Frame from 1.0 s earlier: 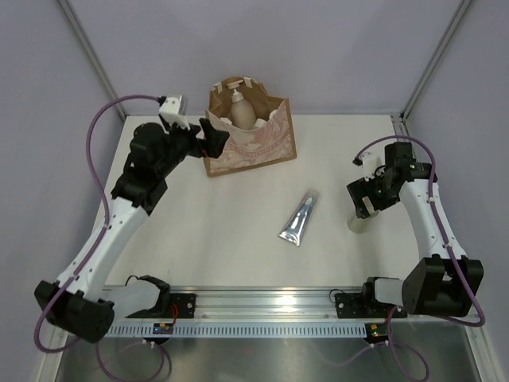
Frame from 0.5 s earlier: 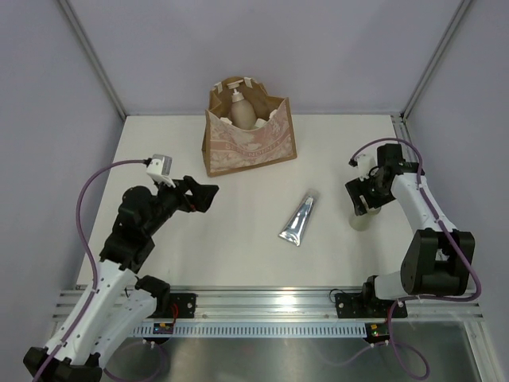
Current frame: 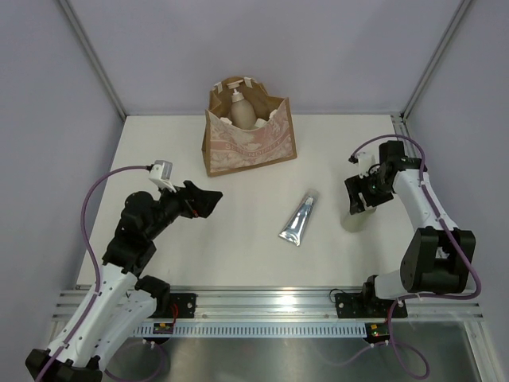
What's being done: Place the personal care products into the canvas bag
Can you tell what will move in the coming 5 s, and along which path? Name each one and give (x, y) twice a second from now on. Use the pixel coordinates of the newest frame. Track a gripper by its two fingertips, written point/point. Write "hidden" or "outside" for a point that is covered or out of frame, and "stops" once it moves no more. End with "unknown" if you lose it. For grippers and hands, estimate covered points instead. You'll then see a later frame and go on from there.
pale green bottle with white cap: (360, 216) (311, 158) (273, 116) hidden (257, 131) (255, 142) stops
silver tube: (299, 218) (299, 218) (299, 218) (299, 218) (299, 218) (299, 218) (299, 218) (317, 199) (319, 197) (322, 196) (312, 200)
robot's left gripper: (200, 190)/(221, 192) (202, 196)/(222, 198) (204, 202)/(224, 202) (206, 206)/(226, 208) (228, 215)/(248, 226) (260, 208)/(279, 223) (296, 209)/(313, 225) (294, 200)/(315, 212) (301, 199)/(324, 210) (313, 192)/(335, 193) (309, 198)/(315, 200)
robot's right gripper: (351, 212)/(369, 204) (321, 169)/(333, 164) (255, 93)/(267, 84) (245, 117)/(262, 107) (238, 102)/(259, 87) (266, 114)/(282, 97) (339, 161)/(357, 161) (348, 183)/(366, 184) (348, 184)/(365, 184) (353, 180)/(371, 182) (356, 178)/(374, 181)

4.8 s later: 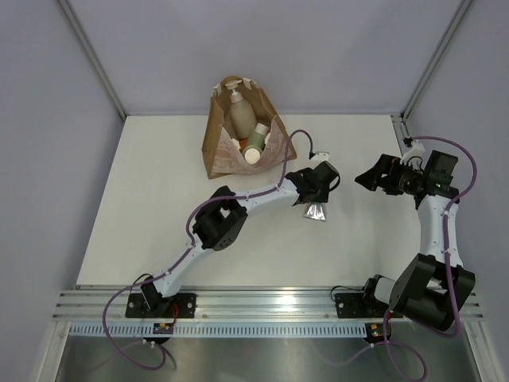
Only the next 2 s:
silver tube: (317, 194) (298, 197) (263, 104) (247, 116) hidden
robot's left gripper: (312, 195)/(322, 196) (302, 205)/(307, 207) (258, 97)/(262, 97) (242, 116)/(246, 114) (232, 106)/(255, 102)

